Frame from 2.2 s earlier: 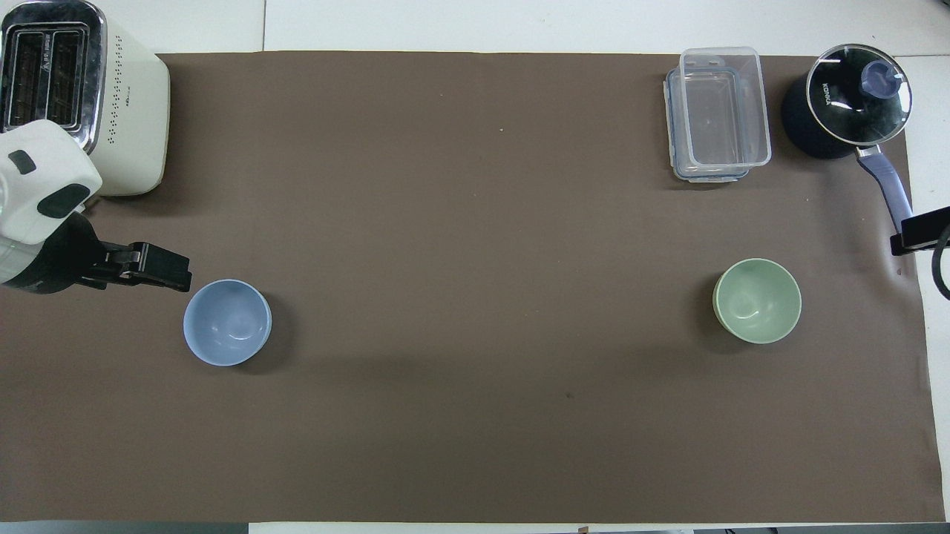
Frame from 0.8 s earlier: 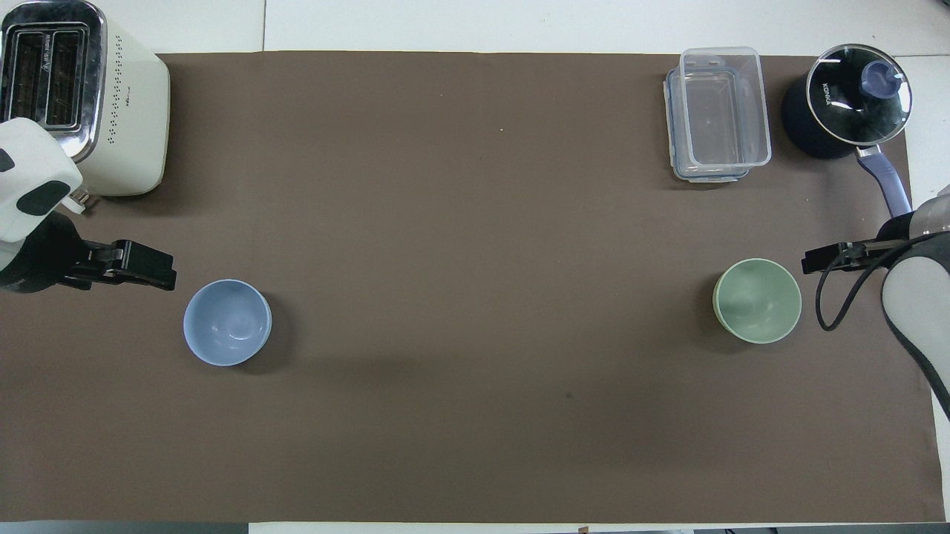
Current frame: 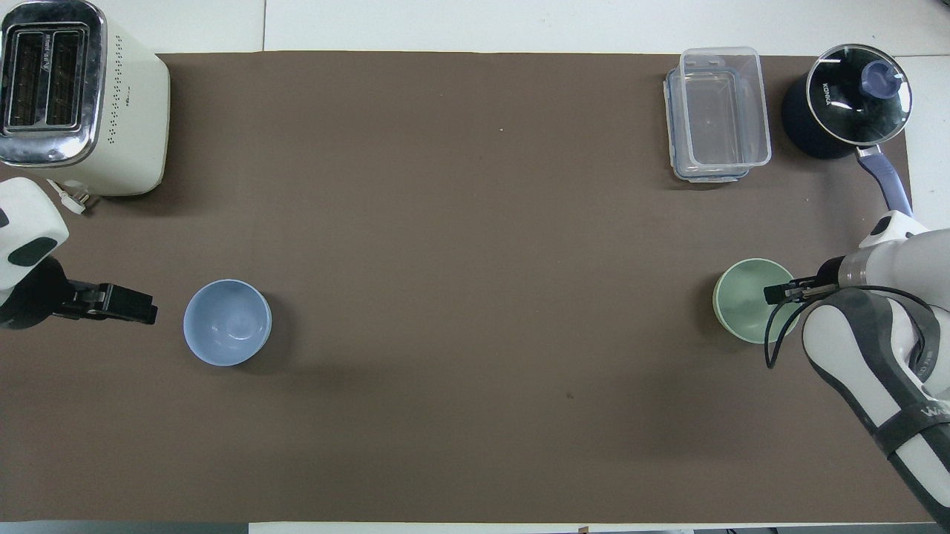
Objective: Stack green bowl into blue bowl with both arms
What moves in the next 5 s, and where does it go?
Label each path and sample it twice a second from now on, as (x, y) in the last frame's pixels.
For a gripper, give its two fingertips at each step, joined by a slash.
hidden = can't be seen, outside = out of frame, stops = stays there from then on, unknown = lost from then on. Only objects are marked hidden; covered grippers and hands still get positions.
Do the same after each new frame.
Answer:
blue bowl: (227, 322) (227, 322) (227, 322) (228, 322) (231, 322) (252, 311) (344, 294) (431, 309) stops
green bowl: (757, 301) (754, 302) (755, 300) (768, 287) (754, 279) (727, 280) (726, 281) (726, 282) (726, 282) (667, 277) (568, 272)
robot's left gripper: (136, 334)/(65, 331) (179, 340)/(118, 338) (196, 312)/(141, 313) (204, 318)/(157, 318) (195, 325)/(179, 325) (183, 311)/(181, 311) (320, 294)/(318, 293) (394, 305)/(392, 305) (399, 306)/(389, 305) (420, 312)/(367, 304) (290, 294)/(226, 292)
robot's right gripper: (796, 292)/(763, 298) (781, 298)/(774, 300) (786, 297)/(783, 297) (818, 274)/(816, 275) (795, 271)/(792, 271) (766, 272)/(763, 272) (766, 272)/(763, 273) (765, 273)/(762, 274) (764, 275)/(761, 276) (720, 272)/(717, 273) (570, 276)/(567, 276)

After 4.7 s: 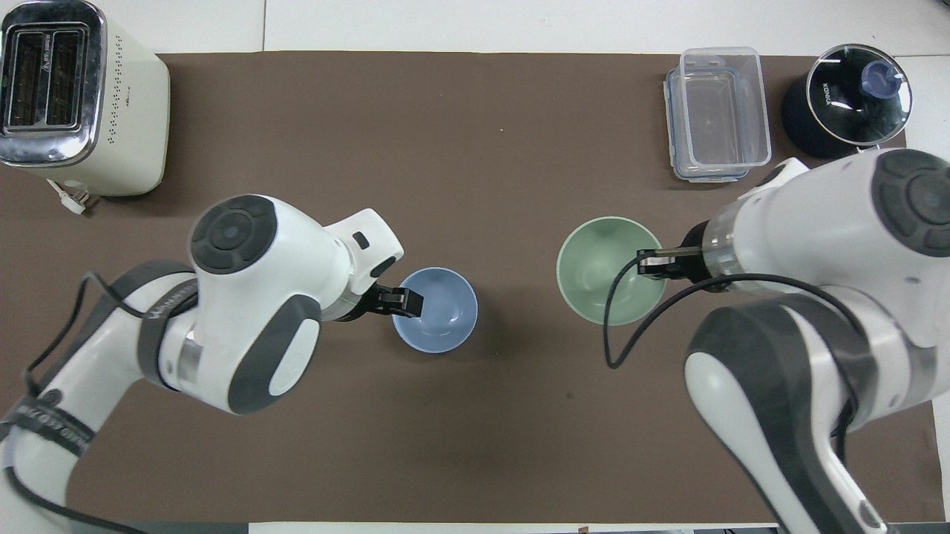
green bowl: (612, 270) (532, 273) (458, 310) (430, 324) (431, 310) (431, 300) (432, 305) stops
robot's left gripper: (393, 305)/(333, 299) (202, 291)/(137, 290) (135, 270)/(58, 268) (89, 269)/outside (108, 239)/(21, 242) (119, 239)/(34, 241) (120, 243)/(36, 245) stops
robot's right gripper: (646, 272)/(643, 272) (513, 288)/(510, 287) (480, 321)/(477, 321) (471, 328)/(468, 328) (475, 313)/(472, 312) (471, 307)/(468, 306) (478, 309)/(461, 306) (527, 300)/(467, 288) (702, 255)/(637, 242) (943, 264)/(861, 253) outside/(896, 260)

